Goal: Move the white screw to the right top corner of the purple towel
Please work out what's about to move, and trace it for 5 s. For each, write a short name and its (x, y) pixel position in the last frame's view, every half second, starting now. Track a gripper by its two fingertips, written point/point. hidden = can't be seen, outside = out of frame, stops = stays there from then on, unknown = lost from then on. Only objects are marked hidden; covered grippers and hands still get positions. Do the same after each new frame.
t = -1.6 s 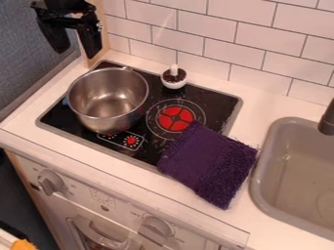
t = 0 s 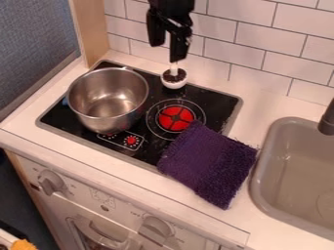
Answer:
white mushroom-shaped screw: (174, 78) (174, 78) (174, 78) (174, 78) (176, 79) (177, 77) (181, 64) (190, 54) (202, 57) (209, 92) (214, 137)
black robot gripper: (157, 44)/(177, 60) (166, 57)/(186, 75) (169, 62)/(188, 81) (169, 67)/(187, 87) (167, 79)/(184, 95) (168, 77)/(184, 93) (172, 64)/(186, 79) (182, 52)/(194, 70) (195, 53)/(206, 75) (202, 87)/(212, 110) (208, 132)/(216, 154)

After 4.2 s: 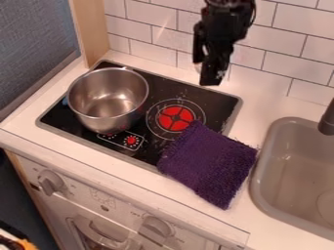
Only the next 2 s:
white mushroom-shaped screw: (206, 65) (211, 110) (215, 144) (222, 140) (224, 139)
black robot gripper: (199, 61)/(209, 83) (205, 105)/(213, 128) (208, 139)/(216, 163) (199, 134)/(208, 158) (195, 124)/(206, 149)

